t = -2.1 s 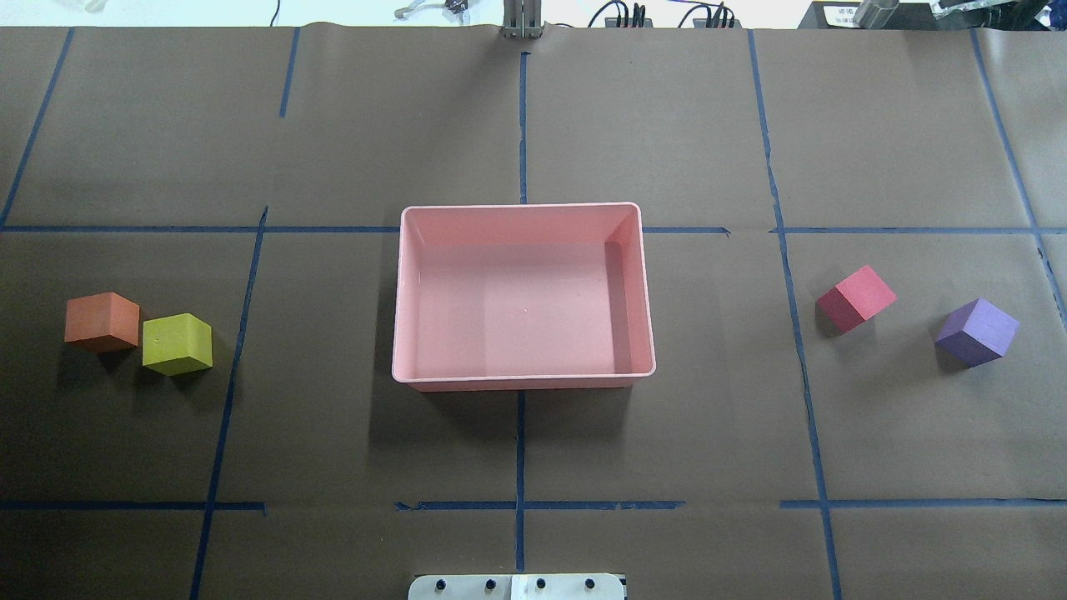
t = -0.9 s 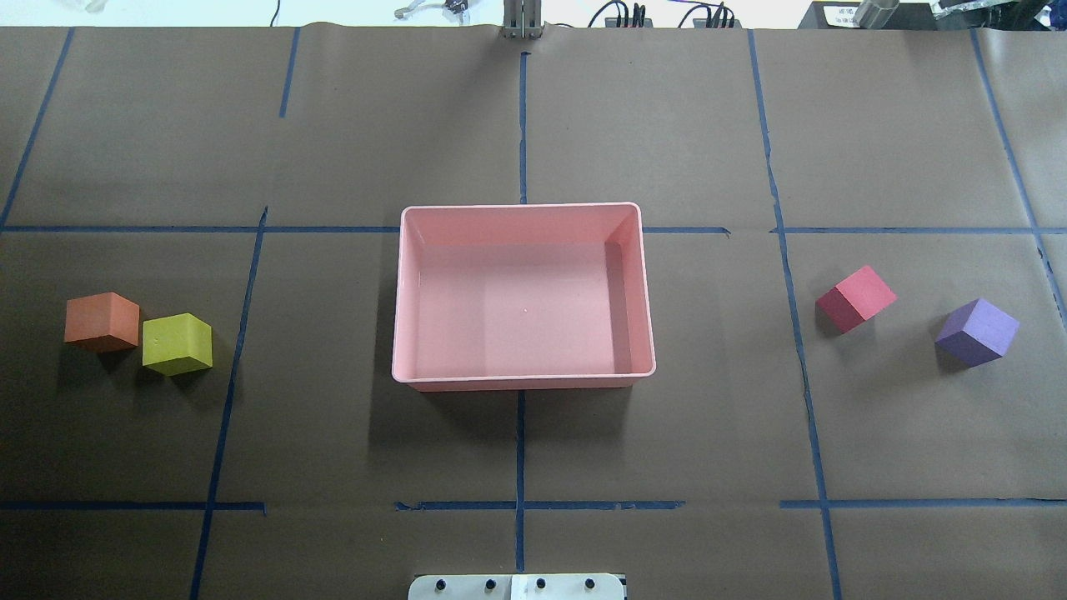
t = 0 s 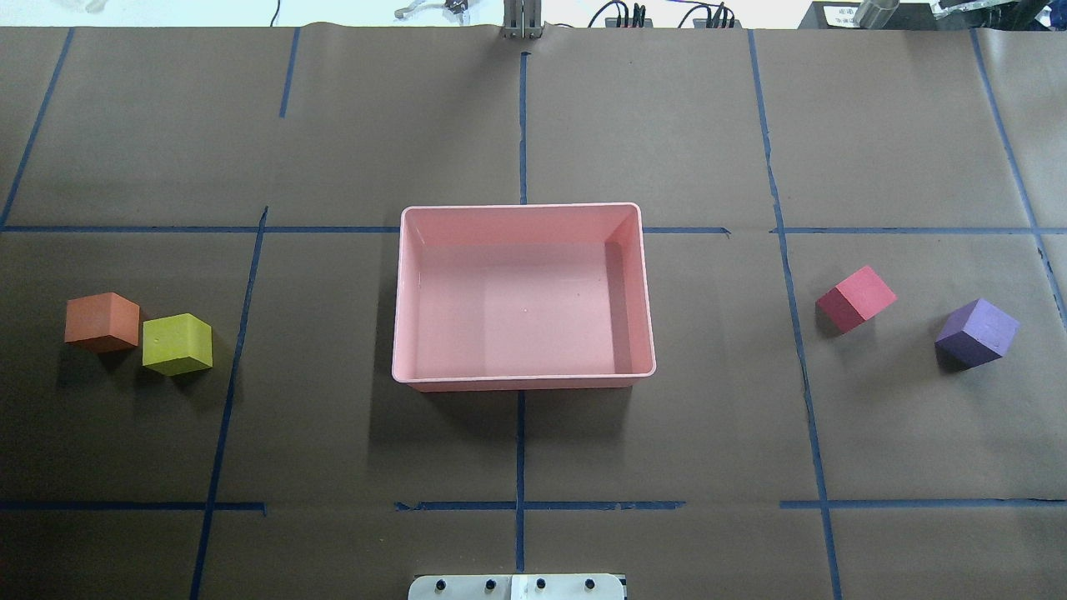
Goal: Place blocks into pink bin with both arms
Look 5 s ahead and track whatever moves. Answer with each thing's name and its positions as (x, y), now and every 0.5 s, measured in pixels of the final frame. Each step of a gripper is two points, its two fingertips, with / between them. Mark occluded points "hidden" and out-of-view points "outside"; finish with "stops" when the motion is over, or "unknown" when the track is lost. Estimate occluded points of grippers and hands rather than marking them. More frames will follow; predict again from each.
purple block: (977, 332) (977, 332) (977, 332) (966, 323) (948, 310) (930, 296) (855, 294) (729, 300) (603, 307) (559, 310) (542, 278)
robot's left gripper: outside outside outside outside outside outside outside outside/(31, 312) (66, 328)/(128, 318) (125, 349)/(188, 341) (146, 352)/(207, 347)
robot's right gripper: outside (1039, 315)/outside (973, 311)/(1037, 332) (954, 318)/(1016, 343) (953, 321)/(1005, 344) (921, 293)/(960, 312) (846, 259)/(887, 279) (660, 262)/(701, 287) (566, 283)/(604, 307) (555, 292)/(612, 326) (581, 288)/(642, 325)

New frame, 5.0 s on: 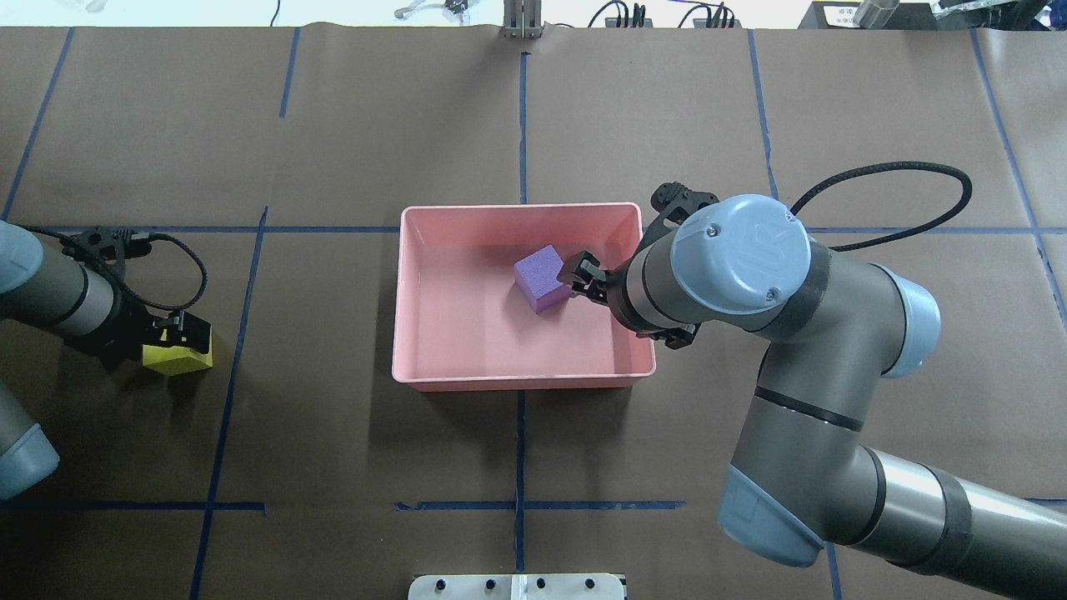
yellow block: (177, 343) (183, 342) (288, 291) (427, 284) (458, 301) (463, 315) (467, 306) stops
red block: hidden (855, 298) (855, 298) (855, 298) (855, 298) (855, 298) (855, 298) (855, 298) (855, 298) (827, 295) (764, 288)
robot's left gripper: (145, 353)/(207, 347) (170, 347)/(216, 342) (280, 298)/(316, 290) (421, 287)/(459, 274) (441, 304)/(478, 294) (431, 308)/(487, 293) (429, 308)/(492, 290) (429, 305)/(492, 288) (425, 298)/(490, 279) (325, 284)/(392, 273) (155, 292)/(221, 301)
robot's right gripper: (579, 289)/(640, 326) (649, 275)/(710, 314) (757, 281)/(824, 311) (831, 298)/(904, 319) (849, 307)/(921, 320) (839, 311)/(907, 307) (828, 304)/(883, 277) (832, 304)/(879, 271) (836, 315)/(880, 282) (840, 314)/(871, 290) (819, 293)/(851, 276)

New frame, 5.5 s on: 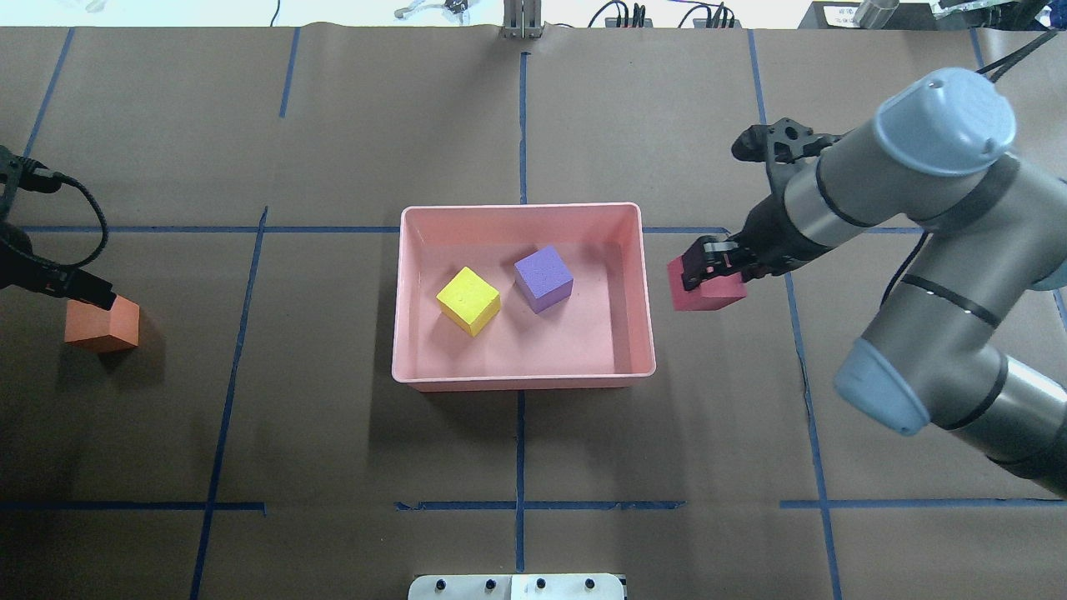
orange block: (102, 322) (102, 322) (102, 322) (102, 322) (114, 311) (163, 268) (234, 241) (399, 283) (500, 321) (514, 337) (514, 337)
red block: (705, 282) (631, 305) (574, 319) stops
robot's left gripper: (41, 284)/(108, 301) (5, 279)/(71, 292) (16, 293)/(84, 290) (56, 319)/(120, 307) (84, 343)/(143, 333) (120, 314)/(157, 308) (223, 251)/(257, 245) (421, 291)/(458, 283) (467, 335)/(512, 328) (390, 312)/(457, 299) (226, 272)/(291, 271)
robot's right gripper: (679, 285)/(721, 283) (586, 310)/(631, 313) (565, 301)/(632, 310) (682, 288)/(753, 300) (789, 279)/(863, 288) (847, 272)/(922, 278) (972, 262)/(1050, 262) (1065, 268)/outside outside outside outside

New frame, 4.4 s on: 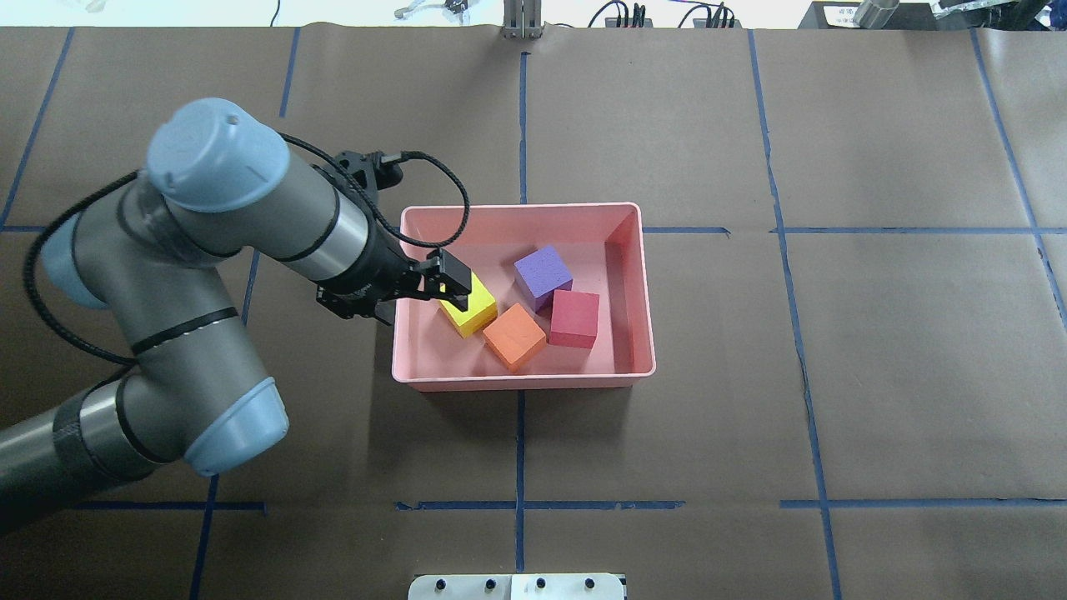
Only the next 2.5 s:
robot's left gripper: (399, 317)/(466, 305) (253, 276)/(319, 272) (13, 238)/(78, 259) outside outside outside

